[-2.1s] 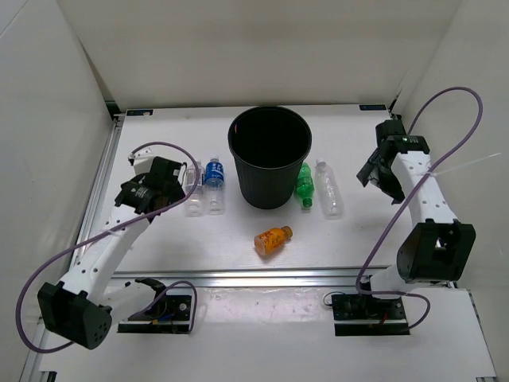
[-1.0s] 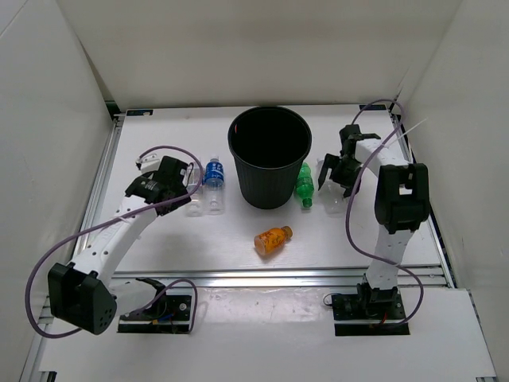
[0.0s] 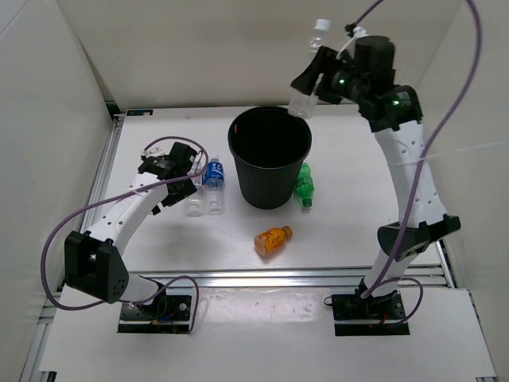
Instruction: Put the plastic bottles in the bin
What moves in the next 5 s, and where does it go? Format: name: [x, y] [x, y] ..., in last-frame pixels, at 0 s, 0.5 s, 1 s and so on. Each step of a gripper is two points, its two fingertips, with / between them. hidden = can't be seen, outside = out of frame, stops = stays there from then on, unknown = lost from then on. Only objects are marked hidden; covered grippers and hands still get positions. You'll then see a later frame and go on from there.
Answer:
clear unlabelled bottle: [309, 70] [264, 167] [268, 171] [269, 171] [269, 171] [269, 171] hidden hidden hidden hidden hidden
clear bottle with white label: [194, 189] [194, 187] [194, 187] [193, 192] [203, 138] [246, 80] [265, 150] [269, 154] stops
green bottle: [304, 185] [304, 185] [304, 185] [304, 185] [304, 185] [304, 185] [304, 185] [304, 185] [305, 184] [319, 169] [294, 150]
robot's left gripper: [158, 209]/[182, 196] [163, 196]/[186, 183] [181, 185]/[203, 175] [184, 203]/[203, 194] [180, 133]/[195, 118] [251, 102]/[275, 91] [192, 121]/[217, 106] [166, 166]/[189, 149] [167, 185]/[189, 168] [174, 189]/[195, 173] [194, 184]/[215, 171]
robot's right gripper: [293, 83]/[310, 89] [285, 103]/[312, 111] [302, 114]/[330, 120] [302, 118]/[329, 124] [302, 126]/[330, 132] [305, 126]/[334, 132] [331, 135]/[357, 149] [309, 161]/[328, 176] [297, 175]/[314, 186] [313, 171]/[326, 178] [308, 81]/[322, 88]

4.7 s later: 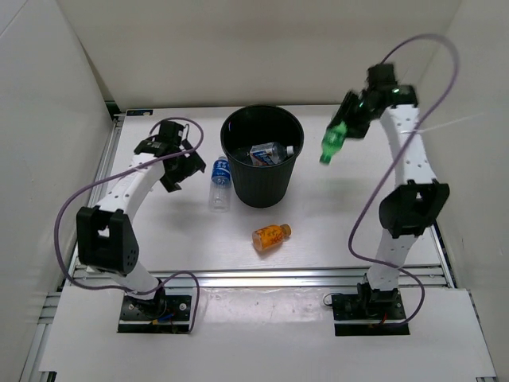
black bin: [262, 154] [262, 154] [264, 154] [264, 154] [264, 154] [264, 154] [253, 154] [244, 154] stops
clear bottle with white label: [269, 154] [269, 153] [272, 152] [272, 152] [272, 152] [272, 152] [262, 153] [255, 154] stops
blue-label bottle: [220, 184] [221, 182] [217, 179] [205, 168] [205, 113] [248, 125] [252, 139] [243, 141] stops
green bottle: [334, 141] [271, 155] [250, 158] [250, 158] [250, 158] [250, 158] hidden hidden hidden hidden hidden
robot's left gripper: [181, 187]/[202, 171] [195, 185]/[217, 173] [206, 190]/[228, 181] [201, 188]/[216, 182] [188, 119]/[203, 108] [238, 104]/[266, 96] [167, 146]/[193, 130] [144, 184]/[169, 167] [128, 196]/[153, 177] [123, 209]/[148, 190] [133, 216]/[157, 197]
robot's right gripper: [328, 129]/[341, 137] [284, 91]/[304, 101] [326, 94]/[343, 111] [322, 96]/[338, 114] [320, 101]/[336, 119] [316, 109]/[332, 127] [318, 166]/[331, 190] [286, 197]/[300, 221] [271, 223]/[289, 244] [276, 232]/[282, 238] [264, 219]/[287, 234]

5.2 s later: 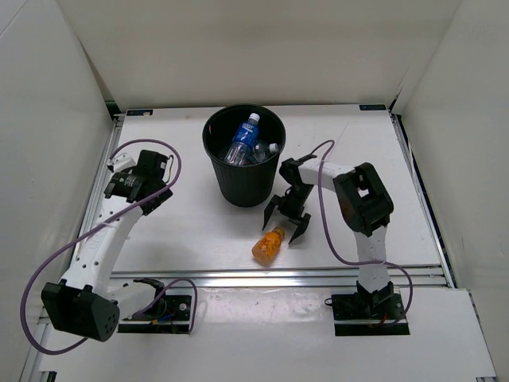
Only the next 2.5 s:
black bin: [244, 154] [244, 154] [244, 154] [244, 154] [245, 154] [256, 154]
blue-label bottle: [243, 141] [243, 141] [243, 141] [243, 141] [243, 141] [254, 141]
orange bottle: [268, 245] [279, 225] [292, 179] [288, 147] [273, 128] [275, 149]
robot's left gripper: [133, 216]/[157, 198] [130, 224]/[154, 204] [143, 220]/[166, 201] [166, 205]/[186, 189] [183, 199]/[204, 186] [191, 199]/[214, 187]
robot's right gripper: [265, 230]/[289, 243] [277, 241]/[288, 246] [297, 198]/[308, 205] [300, 123]/[310, 132] [275, 107]/[284, 114] [287, 120]/[311, 133]

